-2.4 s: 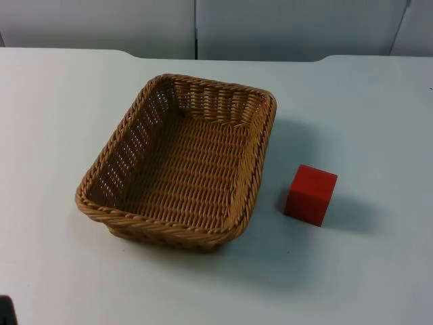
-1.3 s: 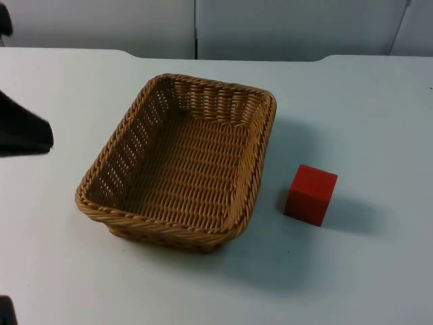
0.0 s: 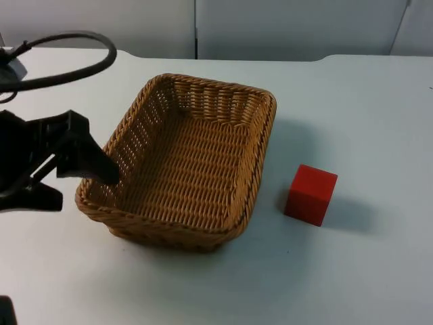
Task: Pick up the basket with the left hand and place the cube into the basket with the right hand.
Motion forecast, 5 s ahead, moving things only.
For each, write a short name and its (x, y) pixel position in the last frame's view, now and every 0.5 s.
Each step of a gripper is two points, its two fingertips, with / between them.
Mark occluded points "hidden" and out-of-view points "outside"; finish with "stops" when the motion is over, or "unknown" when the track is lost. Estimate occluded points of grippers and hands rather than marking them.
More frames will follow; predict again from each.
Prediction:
brown wicker basket: (181, 162) (181, 162) (187, 167) (189, 154) (189, 113) (196, 102) stops
robot's left gripper: (66, 203)/(111, 180) (70, 211)/(114, 193) (88, 217)/(109, 206) (99, 194)/(108, 187) (92, 148)/(102, 140) (96, 143)/(106, 135) stops

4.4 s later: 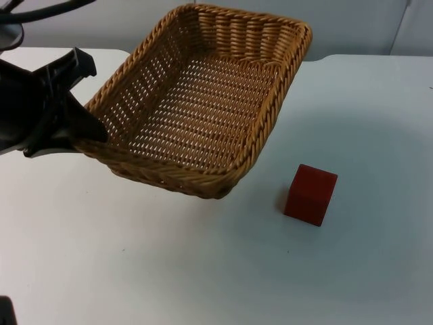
red cube: (311, 195) (311, 195) (311, 195) (311, 195) (311, 195) (311, 195) (311, 195) (311, 195) (311, 192) (330, 162) (410, 79)
robot's right gripper: outside outside (388, 195)/outside (348, 174)/(405, 174) (323, 144)/(383, 168) (296, 162)/(354, 186) (282, 162)/(339, 185) (277, 164)/(334, 187) (274, 193)/(332, 213) (293, 180)/(324, 193) (393, 77)/(422, 93)

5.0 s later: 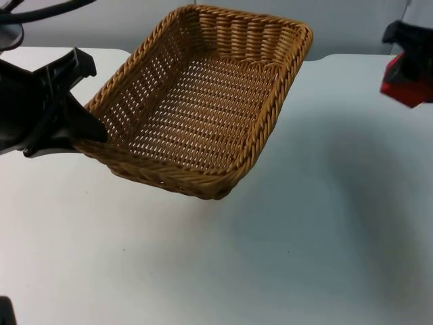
brown wicker basket: (198, 102) (198, 102) (198, 103) (198, 107) (198, 107) (198, 107) (198, 107) (198, 107) (199, 105) (199, 124) (196, 158)
red cube: (410, 79) (371, 0) (239, 31) (197, 86) (193, 98) (193, 97) (193, 97) (193, 97) (194, 95) (195, 115) (194, 151)
robot's left gripper: (96, 143)/(106, 135) (96, 143)/(106, 135) (96, 143)/(106, 135) (96, 143)/(106, 135) (96, 143)/(105, 136) (96, 143)/(105, 136) (96, 143)/(105, 136) (96, 143)/(105, 136) (96, 134)/(105, 126) (99, 189)/(109, 183) (100, 174)/(134, 159)
robot's right gripper: (393, 77)/(422, 93) outside (203, 27)/(235, 25) (187, 81)/(233, 69) outside outside stops

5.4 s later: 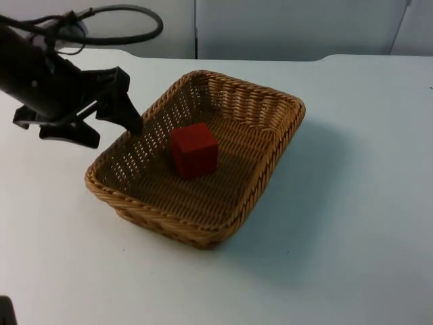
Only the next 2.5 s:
robot's left gripper: (104, 145)/(138, 134) (113, 20)/(115, 20) outside stops

